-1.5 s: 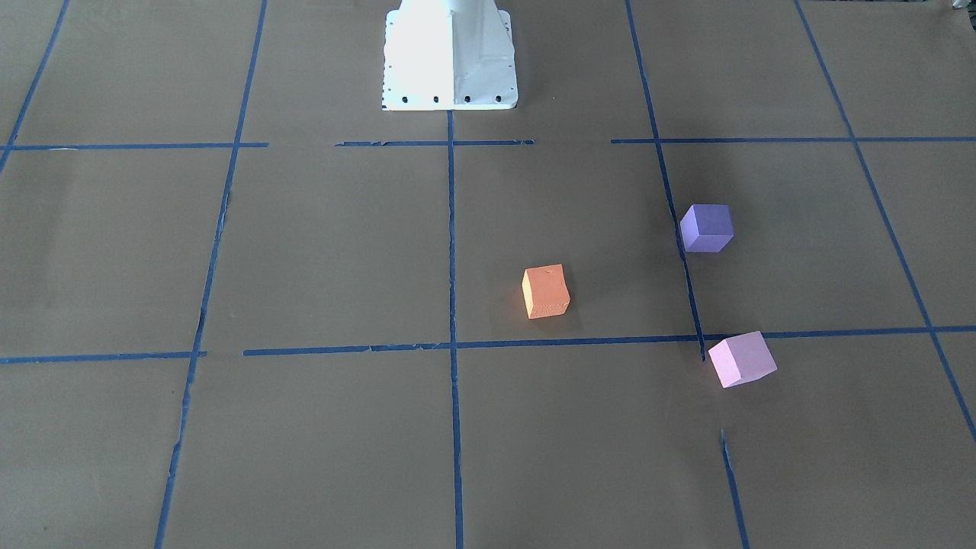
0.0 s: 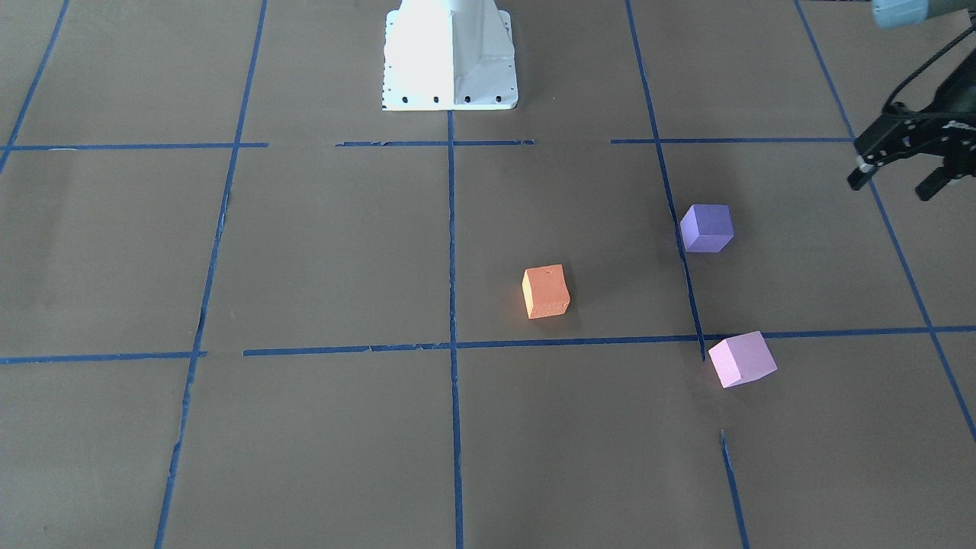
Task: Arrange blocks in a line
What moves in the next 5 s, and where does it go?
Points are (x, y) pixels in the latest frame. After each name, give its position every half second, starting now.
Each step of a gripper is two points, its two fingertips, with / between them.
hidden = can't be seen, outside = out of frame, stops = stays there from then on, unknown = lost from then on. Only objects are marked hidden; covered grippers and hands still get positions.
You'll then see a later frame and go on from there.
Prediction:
orange block: (546, 291) (546, 291) (546, 291) (546, 291) (546, 291) (546, 291) (546, 291) (546, 291) (581, 282) (631, 268) (679, 264)
robot's left gripper: (920, 197)/(856, 186) (707, 224)/(644, 225) (596, 243)/(538, 248) (558, 271)/(504, 278) (573, 291)/(518, 296) (581, 296)/(527, 301) (570, 288)/(517, 291) (567, 285)/(515, 289) (557, 290)/(524, 294) (604, 256)/(572, 258) (698, 261)/(668, 262)

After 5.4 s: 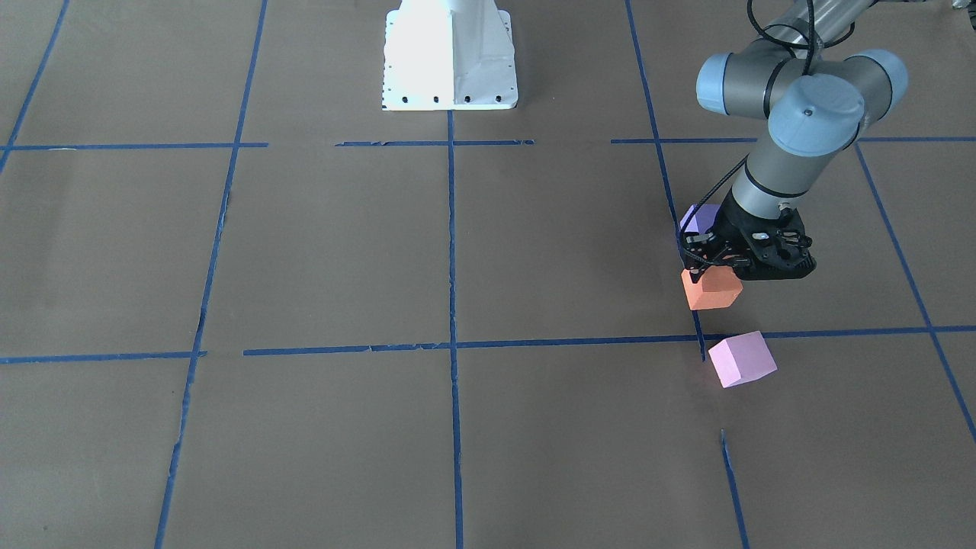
robot's left gripper: (722, 280)/(693, 281) (728, 277)/(699, 278) (736, 284)/(708, 286) (740, 286)/(712, 286) (754, 283)/(702, 283) (787, 284)/(729, 283) (936, 292)/(861, 285) outside outside outside outside

